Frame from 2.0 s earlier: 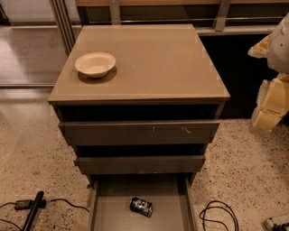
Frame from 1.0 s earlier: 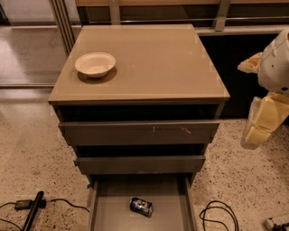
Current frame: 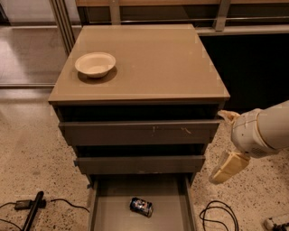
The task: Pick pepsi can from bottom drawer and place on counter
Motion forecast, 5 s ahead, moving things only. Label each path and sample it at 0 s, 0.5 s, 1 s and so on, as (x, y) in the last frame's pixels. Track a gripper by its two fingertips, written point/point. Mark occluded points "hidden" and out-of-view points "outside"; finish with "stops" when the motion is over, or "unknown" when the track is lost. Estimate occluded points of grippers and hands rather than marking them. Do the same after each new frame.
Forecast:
robot gripper with yellow fingers: (219, 113)/(213, 181) (217, 115)/(212, 181) (213, 122)/(208, 182) (212, 131)/(205, 189) (211, 140)/(202, 196) (207, 147)/(199, 203) (197, 152)/(193, 209) (184, 159)/(181, 215) (173, 167)/(170, 219) (166, 173)/(162, 222) (162, 176)/(158, 222)

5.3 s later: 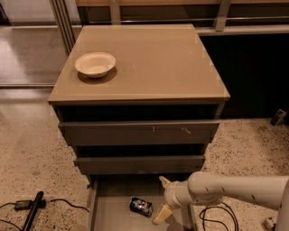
robot gripper with yellow fingers: (160, 177)/(154, 222) (154, 178)/(149, 222) (150, 181)/(145, 224) (147, 185)/(141, 226) (148, 187)/(140, 227) (149, 190)/(140, 228) (148, 190)/(138, 226) (146, 189)/(136, 224) (145, 191)/(134, 225) (143, 193)/(134, 223) (138, 200)/(135, 216)

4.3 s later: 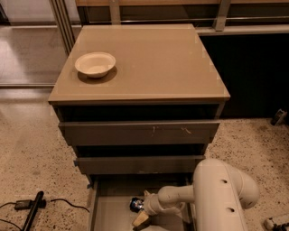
blue Pepsi can: (141, 207) (140, 208) (140, 208) (140, 208) (140, 208) (145, 206) (150, 205) (156, 201) (162, 192) (165, 185) (170, 178)
robot gripper with yellow fingers: (145, 191)/(134, 225) (140, 198)/(134, 218) (138, 200)/(135, 216) (138, 200)/(135, 215) (138, 200)/(135, 214) (142, 199)/(140, 213) (147, 198)/(145, 212) (154, 193)/(151, 209) (160, 184)/(157, 200) (164, 177)/(161, 193) (169, 169)/(167, 187)

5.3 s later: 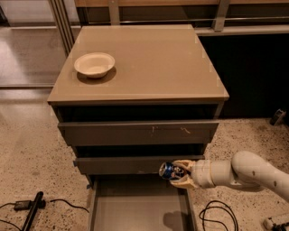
blue Pepsi can: (173, 172) (175, 167) (175, 159) (176, 150) (178, 136) (180, 120) (182, 99) (179, 95) (169, 83) (159, 71) (156, 67)
robot gripper with yellow fingers: (173, 163)/(171, 183) (174, 157)/(173, 179) (174, 149)/(173, 171) (175, 140)/(173, 162) (177, 126)/(175, 149) (178, 108)/(177, 133) (180, 86)/(179, 112) (177, 82)/(176, 108) (168, 70)/(167, 95) (159, 58)/(158, 82) (155, 55)/(154, 78)

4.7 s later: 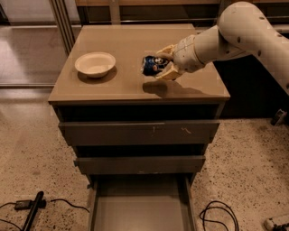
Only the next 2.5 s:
robot gripper with yellow fingers: (156, 54)/(155, 78) (155, 55)/(154, 78) (153, 57)/(153, 78) (152, 57)/(152, 78) (152, 57)/(152, 78) (151, 59)/(152, 84)

